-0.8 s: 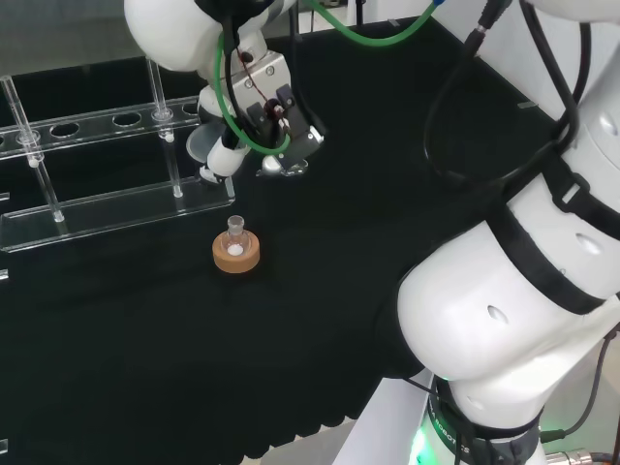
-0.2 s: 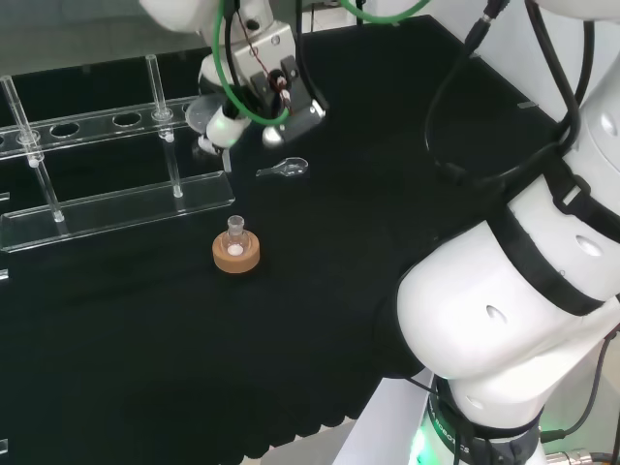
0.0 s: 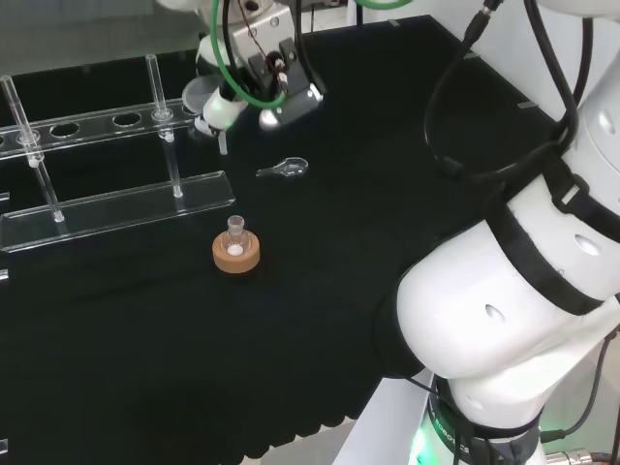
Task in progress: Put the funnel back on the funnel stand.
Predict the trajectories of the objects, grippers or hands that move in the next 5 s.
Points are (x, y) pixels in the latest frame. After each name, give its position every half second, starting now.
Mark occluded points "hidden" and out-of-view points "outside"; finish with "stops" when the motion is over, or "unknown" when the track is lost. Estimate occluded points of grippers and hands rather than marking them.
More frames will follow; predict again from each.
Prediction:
translucent plastic funnel: (208, 106) (199, 75) (192, 57) (184, 53) (184, 57) (188, 65) (188, 72) (189, 79) (191, 87) (193, 96) (194, 101)
robot's hand: (206, 110) (198, 74) (187, 58) (181, 56) (173, 57) (183, 67) (186, 77) (184, 83) (191, 81) (191, 76) (211, 60)

